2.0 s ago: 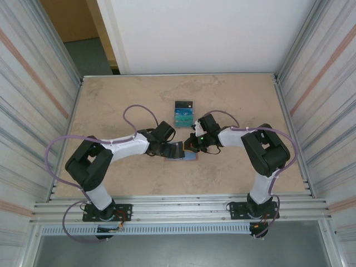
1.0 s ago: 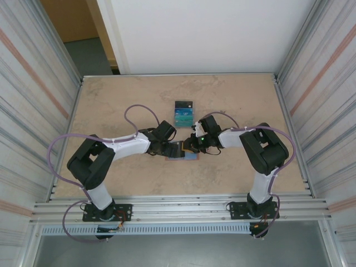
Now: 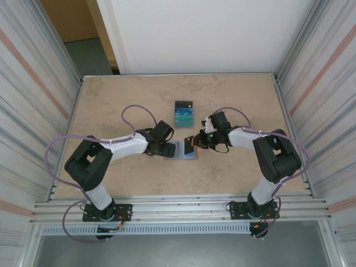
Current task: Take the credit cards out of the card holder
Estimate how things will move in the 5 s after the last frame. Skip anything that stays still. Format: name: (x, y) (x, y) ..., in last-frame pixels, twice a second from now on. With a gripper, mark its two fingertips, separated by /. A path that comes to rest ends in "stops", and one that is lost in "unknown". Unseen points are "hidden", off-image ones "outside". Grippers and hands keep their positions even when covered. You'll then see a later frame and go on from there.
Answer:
black credit card: (189, 145) (191, 141) (188, 139) (185, 141) (182, 142) (182, 141) (181, 140) (181, 135) (186, 117) (186, 109) (184, 104)
robot's left gripper: (156, 148)/(171, 151) (152, 142)/(171, 144) (155, 129)/(173, 135) (169, 127)/(178, 140) (179, 136)/(180, 141) (180, 141)/(180, 141) (178, 138)/(178, 138) (175, 128)/(179, 138) (146, 116)/(163, 123) (139, 119)/(158, 123) (139, 119)/(158, 123)
robot's right gripper: (192, 144)/(192, 144) (194, 140)/(194, 140) (191, 139)/(191, 139) (185, 141)/(185, 141) (185, 141)/(185, 141) (185, 142)/(186, 140) (183, 139)/(184, 137) (184, 137)/(185, 136) (188, 116)/(189, 116) (189, 103)/(189, 103) (186, 100)/(186, 100)

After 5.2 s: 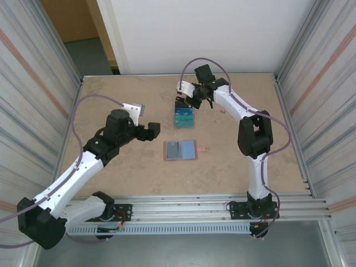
robot's left gripper: (139, 119)/(158, 123) (139, 120)/(158, 124) (139, 120)/(158, 124) (139, 120)/(158, 124) (139, 120)/(158, 124) (137, 120)/(156, 124) (127, 125)/(146, 126) (116, 130)/(136, 127) (114, 133)/(133, 129) stops
robot's right gripper: (185, 99)/(185, 99) (187, 100)/(187, 100) (187, 103)/(187, 102) (186, 106)/(187, 102) (185, 105)/(188, 99) (182, 106)/(194, 96) (171, 129)/(186, 122) (167, 153)/(179, 145) (165, 156)/(175, 149) (166, 157)/(175, 152) (170, 153)/(175, 150)

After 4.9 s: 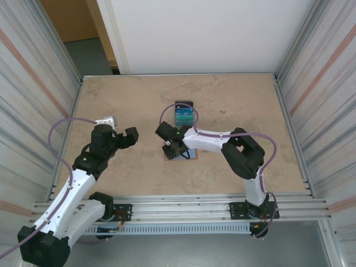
robot's left gripper: (114, 134)/(133, 129) (116, 134)/(135, 130) (131, 135)/(149, 133) (150, 136)/(168, 139) (153, 142)/(171, 145) (154, 146)/(171, 149) stops
robot's right gripper: (169, 154)/(175, 151) (179, 151)/(186, 148) (187, 151)/(194, 149) (196, 146)/(202, 146) (190, 143)/(194, 143) (185, 147)/(188, 147) (184, 149)/(187, 149) (183, 149)/(185, 149) (181, 146)/(182, 146) stops

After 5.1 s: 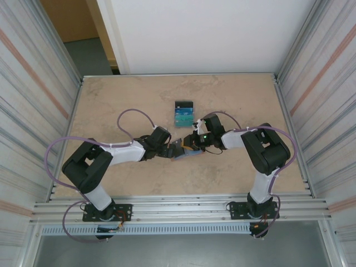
black credit card: (177, 148) (178, 148) (181, 147) (185, 146) (191, 145) (194, 140) (188, 140) (182, 140) (180, 141) (178, 140) (168, 133)
robot's left gripper: (153, 145)/(171, 148) (153, 145)/(171, 148) (153, 145)/(171, 148) (153, 145)/(171, 148) (151, 145)/(170, 148) (150, 140)/(169, 143) (157, 130)/(173, 134) (170, 126)/(178, 135) (178, 136)/(179, 139) (179, 138)/(179, 138) (165, 131)/(165, 131)
robot's right gripper: (181, 145)/(182, 146) (182, 144)/(183, 145) (184, 144)/(184, 144) (190, 144)/(190, 144) (196, 142)/(196, 142) (198, 137)/(198, 137) (191, 137)/(191, 137) (184, 137)/(185, 137) (183, 138)/(183, 137) (182, 137)/(185, 135) (186, 132)/(190, 131)

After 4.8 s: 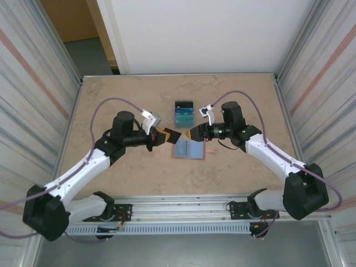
black credit card: (171, 136) (164, 128) (163, 124) (162, 123) (167, 125) (174, 132) (176, 133) (176, 118) (181, 103) (184, 100) (184, 101)
robot's left gripper: (169, 134)/(169, 134) (162, 127)/(162, 127) (161, 123)/(161, 123) (158, 121)/(159, 121) (153, 118)/(162, 125) (173, 124)/(178, 133) (178, 133)/(178, 133) (175, 112)/(175, 112) (182, 99)/(182, 99) (186, 97)/(186, 97) (186, 99)/(186, 99)
robot's right gripper: (186, 133)/(190, 131) (177, 130)/(181, 128) (171, 127)/(173, 125) (169, 123)/(169, 123) (177, 128)/(177, 128) (184, 135)/(184, 135) (184, 136)/(185, 135) (187, 133)/(197, 124) (199, 121)/(214, 115) (205, 119)/(221, 117) (208, 118)/(225, 117)

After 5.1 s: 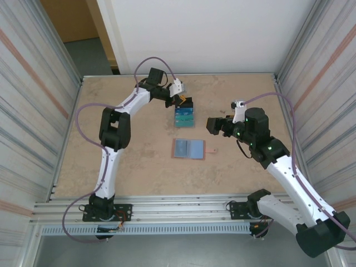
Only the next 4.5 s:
robot's left gripper: (186, 99)/(186, 99) (185, 101)/(185, 101) (184, 104)/(184, 104) (182, 107)/(182, 107) (181, 102)/(182, 106) (180, 95)/(181, 100) (168, 83)/(175, 94) (138, 106)/(157, 111) (118, 128)/(138, 126) (115, 131)/(135, 128)
robot's right gripper: (208, 119)/(225, 117) (208, 119)/(225, 118) (207, 120)/(224, 118) (207, 120)/(224, 118) (206, 120)/(223, 118) (206, 121)/(223, 119) (204, 124)/(220, 122) (188, 141)/(203, 138) (174, 147)/(187, 144) (171, 151)/(184, 148)

